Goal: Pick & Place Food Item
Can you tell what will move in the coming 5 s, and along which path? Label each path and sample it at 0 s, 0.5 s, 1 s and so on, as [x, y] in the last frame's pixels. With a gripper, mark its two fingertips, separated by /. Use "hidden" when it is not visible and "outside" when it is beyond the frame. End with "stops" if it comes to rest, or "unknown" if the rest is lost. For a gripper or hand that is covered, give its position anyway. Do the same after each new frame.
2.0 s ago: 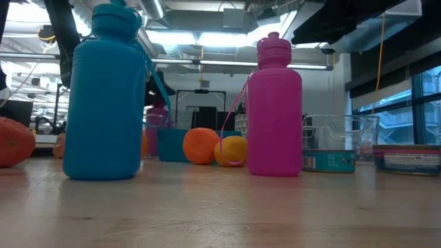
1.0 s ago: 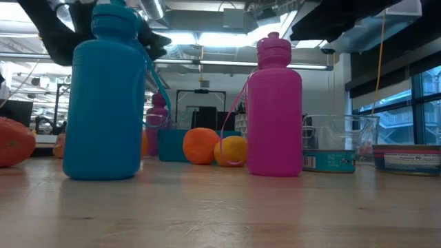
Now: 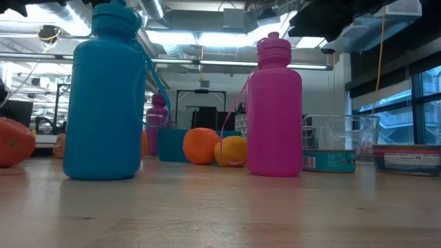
robot's left gripper: outside outside outside outside outside outside [108, 36]/[113, 29] [90, 69]/[94, 71] [81, 79]/[88, 81] [75, 107]/[81, 108] [72, 117]/[74, 120]
robot's right gripper: [289, 24]/[288, 35] [279, 33]/[279, 40] [268, 0]/[265, 8] [267, 1]/[264, 8] [267, 2]/[264, 10] [270, 2]/[264, 10] [271, 0]/[264, 9] outside/[266, 6] outside/[271, 3] outside outside

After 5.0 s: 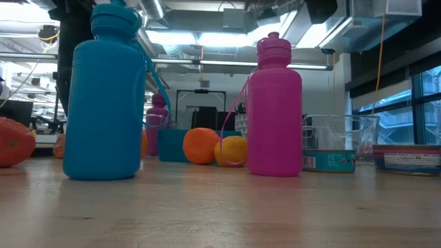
orange sweet potato: [76, 146] [76, 146] [76, 146] [71, 146] [66, 147] [56, 146] [66, 141] [57, 137] [68, 118] [120, 49] hidden
robot's left gripper: [72, 117]/[74, 120] [76, 112]/[69, 115] [84, 118]/[72, 119] [77, 131]/[63, 135] [78, 138]/[63, 143] [70, 147]/[53, 151] [75, 141]/[68, 141] [59, 138]/[53, 137] [70, 126]/[65, 124] [136, 58]/[134, 52] outside
robot's right gripper: outside outside outside outside outside/[262, 2] outside/[262, 3] outside/[262, 3] outside/[262, 3] outside/[262, 3] outside/[262, 7] outside/[261, 7]

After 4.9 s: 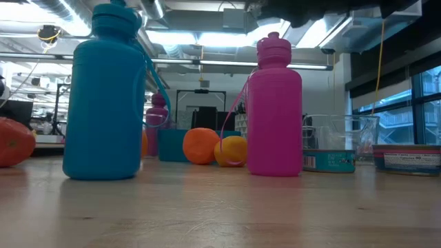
orange sweet potato: hidden hidden [167, 6] [189, 9] [214, 10] [218, 9] [219, 9] [225, 9] [237, 8] [245, 10] [239, 19]
robot's left gripper: outside outside outside [195, 1]/outside [217, 4]/outside [221, 2]/outside [221, 1]/outside outside [202, 0]/outside [209, 20]/outside [216, 19]/outside
robot's right gripper: outside/[261, 9] [253, 4]/[248, 24] outside/[223, 21] outside/[211, 15] [209, 5]/[212, 20] [209, 11]/[211, 20] [209, 10]/[211, 18] [214, 16]/[216, 23] [251, 29]/[254, 30] [251, 31]/[254, 27] [244, 41]/[246, 37]

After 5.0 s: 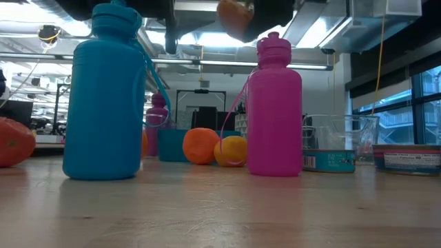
orange sweet potato: [239, 19] [241, 23] [243, 27] [244, 28] [245, 25] [237, 22] [222, 12] [216, 0] [185, 0] hidden hidden
robot's left gripper: [216, 19]/outside [222, 27]/outside [237, 35]/[246, 10] [239, 31]/[244, 16] [239, 29]/[244, 17] [232, 23]/[236, 12] [215, 8]/outside outside outside outside outside
robot's right gripper: [244, 41]/[246, 37] [245, 44]/[246, 40] [249, 47]/[251, 44] [250, 47]/[251, 43] [250, 44]/[251, 38] [250, 8]/[252, 7] outside outside/[289, 3] outside/[284, 4] outside/[273, 18] outside/[268, 10]

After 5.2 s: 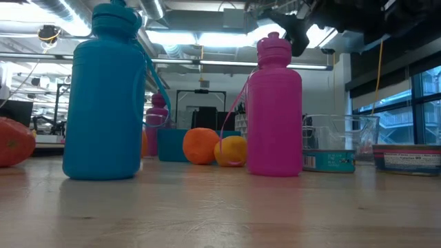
orange sweet potato: hidden hidden hidden hidden hidden hidden hidden hidden [283, 3] [285, 13] [287, 23]
robot's left gripper: outside outside outside outside outside outside outside outside outside [156, 1]/outside outside
robot's right gripper: outside/[265, 12] outside outside outside outside outside outside outside outside/[281, 8] [285, 3]/[281, 17] [285, 16]/[282, 29]

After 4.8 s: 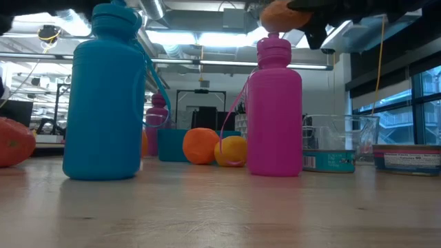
orange sweet potato: [286, 17] [289, 34] [292, 51] [296, 83] [294, 114] [289, 121] hidden hidden hidden hidden [296, 147]
robot's left gripper: outside outside [121, 28]/[121, 20] [122, 21]/[122, 16] [126, 21]/[125, 17] [128, 24]/[126, 18] stops
robot's right gripper: [286, 9]/[282, 23] [282, 30]/[281, 38] [295, 48]/[297, 52] [298, 90]/[301, 90] [297, 120]/[299, 119] [293, 127]/[293, 126] [293, 135]/[292, 134] [292, 136]/[291, 134] [290, 135]/[289, 134] [291, 136]/[290, 133] [297, 137]/[295, 134]

